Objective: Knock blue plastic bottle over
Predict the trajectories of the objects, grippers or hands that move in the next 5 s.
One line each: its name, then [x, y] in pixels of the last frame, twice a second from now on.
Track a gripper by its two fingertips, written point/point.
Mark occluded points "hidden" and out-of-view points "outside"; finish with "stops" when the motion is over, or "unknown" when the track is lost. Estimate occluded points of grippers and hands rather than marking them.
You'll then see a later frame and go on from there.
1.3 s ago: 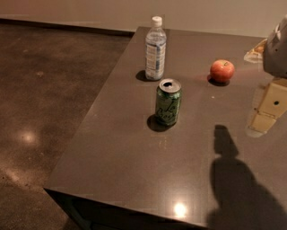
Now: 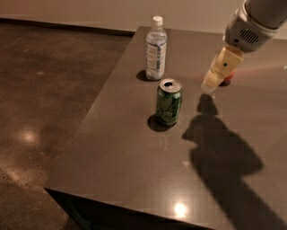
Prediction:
clear plastic bottle with blue label: [156, 51] [156, 51] [156, 51] [156, 51] [156, 51] [155, 51] [154, 51] [155, 49] [165, 50] [180, 55] [189, 63]
robot gripper: [206, 91]/[225, 38] [196, 74]/[220, 29] [180, 62]/[207, 24] [165, 57]/[190, 23] [151, 53]/[175, 22] [148, 52]/[166, 28] [145, 51]/[157, 35] [145, 49]/[152, 38] [154, 51]/[162, 40] [167, 57]/[174, 47] [174, 66]/[181, 56]

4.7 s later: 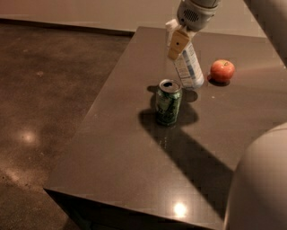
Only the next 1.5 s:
clear plastic bottle with blue label: [184, 57] [189, 65] [186, 69] [183, 72]
robot gripper: [171, 59]/[178, 49] [175, 68]/[181, 57] [172, 73]/[177, 62] [168, 76]/[173, 64]

